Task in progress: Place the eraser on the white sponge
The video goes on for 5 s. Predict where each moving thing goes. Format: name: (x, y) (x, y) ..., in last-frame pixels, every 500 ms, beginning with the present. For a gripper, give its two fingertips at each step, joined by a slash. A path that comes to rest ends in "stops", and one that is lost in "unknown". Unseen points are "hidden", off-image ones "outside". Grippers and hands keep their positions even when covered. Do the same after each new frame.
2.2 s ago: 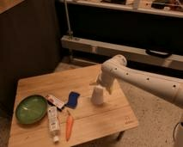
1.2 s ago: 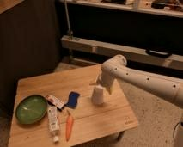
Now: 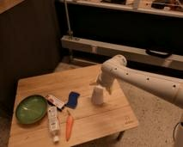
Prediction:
robot's right gripper: (106, 93)/(89, 85) (108, 87)/(89, 81) (99, 73)/(78, 74) (77, 70)/(56, 76) (72, 76)/(54, 85) (66, 81)/(50, 93) (65, 84)/(49, 96) (63, 86)/(48, 99) (63, 89)/(49, 102) (63, 92)/(49, 105) (64, 91)/(50, 103)

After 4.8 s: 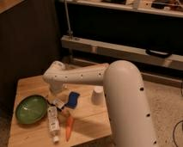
white and black rectangular packet: (56, 102) (56, 102) (56, 102) (56, 102) (55, 103) (56, 102) (57, 101) (61, 95) (68, 83) (74, 79) (79, 84)
robot's right gripper: (64, 91)/(50, 104) (64, 91)/(50, 103) (65, 92)/(50, 104) (63, 94)/(49, 108) (61, 96)/(49, 107) (57, 99)/(52, 104) (57, 100)/(53, 104) (60, 94)/(56, 98) (69, 81)/(64, 83) (75, 76)/(70, 78) (80, 84)/(75, 85)

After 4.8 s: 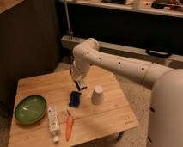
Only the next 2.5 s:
white and black rectangular packet: (78, 80) (80, 90) (79, 94) (77, 95) (76, 96) (75, 96)
robot's right gripper: (79, 80)/(73, 82) (80, 89)/(75, 91) (79, 93)/(74, 96) (76, 95)/(71, 97) (77, 93)/(67, 98) (81, 92)/(64, 99)

